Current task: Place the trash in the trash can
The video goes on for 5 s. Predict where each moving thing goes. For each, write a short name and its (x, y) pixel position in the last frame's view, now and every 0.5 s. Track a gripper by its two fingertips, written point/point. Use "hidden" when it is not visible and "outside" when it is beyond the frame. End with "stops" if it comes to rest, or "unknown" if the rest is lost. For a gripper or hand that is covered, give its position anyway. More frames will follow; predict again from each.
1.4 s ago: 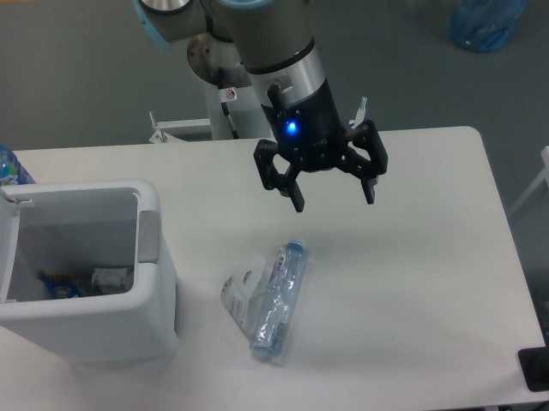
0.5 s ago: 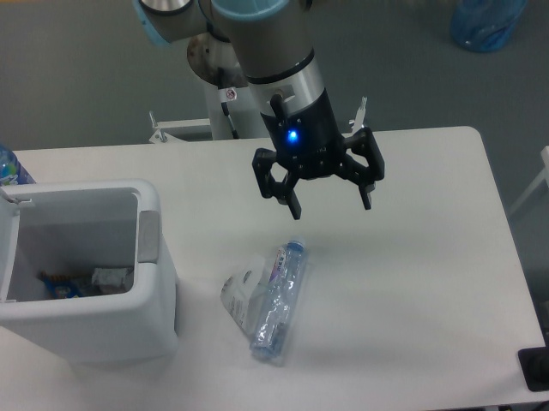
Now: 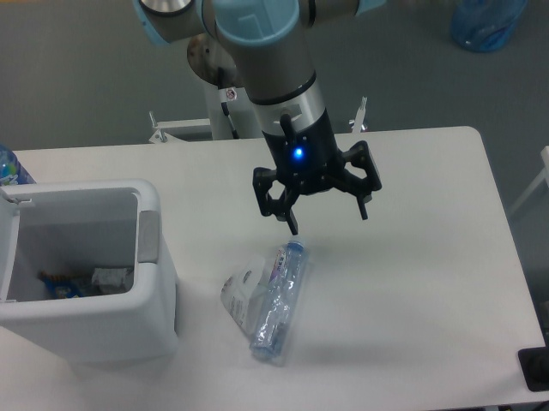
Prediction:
crumpled white plastic wrapper: (246, 295) (246, 295) (246, 295) (246, 295) (246, 295) (246, 295) (246, 295) (244, 301) (243, 299) (253, 294) (268, 276)
gripper: (362, 215)/(298, 230) (337, 229)/(277, 233) (318, 239)/(266, 226) (302, 248)/(256, 232) (299, 263)/(255, 246) (290, 271)/(246, 254) (275, 271)/(255, 263) (265, 267)/(264, 267) (264, 267)/(264, 267) (271, 248)/(271, 248) (290, 216)/(290, 216)

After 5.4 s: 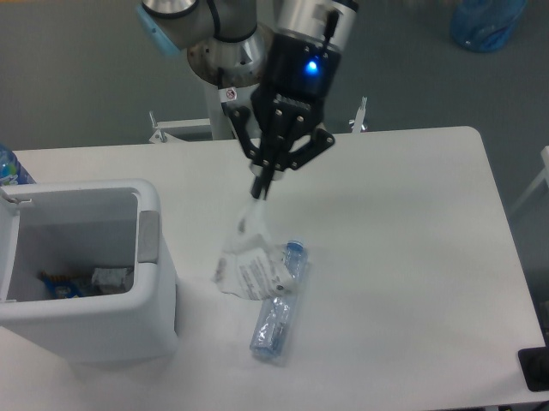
crumpled white plastic wrapper: (253, 259) (155, 252) (90, 247) (106, 266) (104, 276) stops
gripper: (260, 198)/(260, 198) (165, 188)/(165, 188) (102, 189)/(102, 189) (112, 203)/(67, 180) (167, 209)/(99, 180) (269, 211)/(204, 194) (342, 226)/(278, 220) (364, 258)/(304, 254) (345, 311)/(288, 299) (333, 326)/(280, 320) (305, 338)/(254, 328)

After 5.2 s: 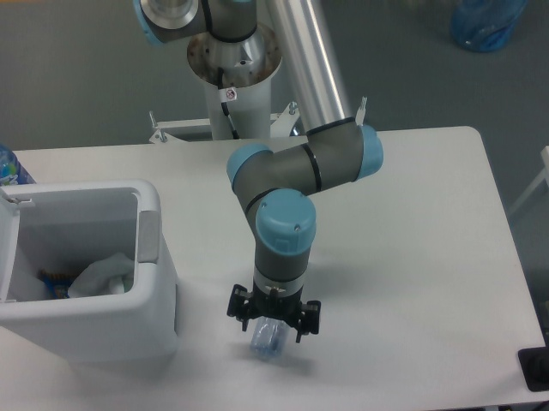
clear crushed plastic bottle: (279, 301) (279, 301) (279, 301) (279, 301) (279, 301) (279, 301) (279, 301) (283, 297) (307, 295) (338, 285) (340, 266)
gripper: (296, 338)/(247, 327) (291, 345)/(243, 334) (290, 350)/(244, 339) (290, 352)/(245, 341) (287, 353)/(248, 343) (290, 351)/(253, 343) (286, 351)/(258, 345) (288, 352)/(259, 345) (317, 350)/(280, 342) (374, 330)/(325, 324) (374, 310)/(322, 307)

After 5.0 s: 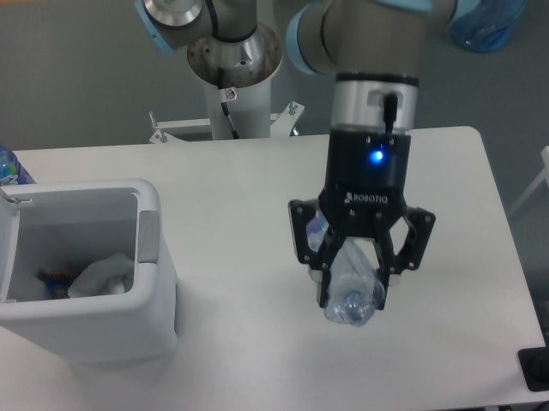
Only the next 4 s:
clear crushed plastic bottle: (340, 266) (309, 247) (229, 243) (156, 241) (112, 244) (81, 262) (78, 277) (115, 267) (120, 271)
gripper: (374, 310)/(322, 307) (343, 284)/(291, 282) (264, 285)/(209, 279) (170, 286)/(115, 276) (125, 286)/(70, 273) (94, 309)/(41, 295) (86, 324)/(31, 309) (93, 321)/(12, 294) (185, 300)/(104, 284)

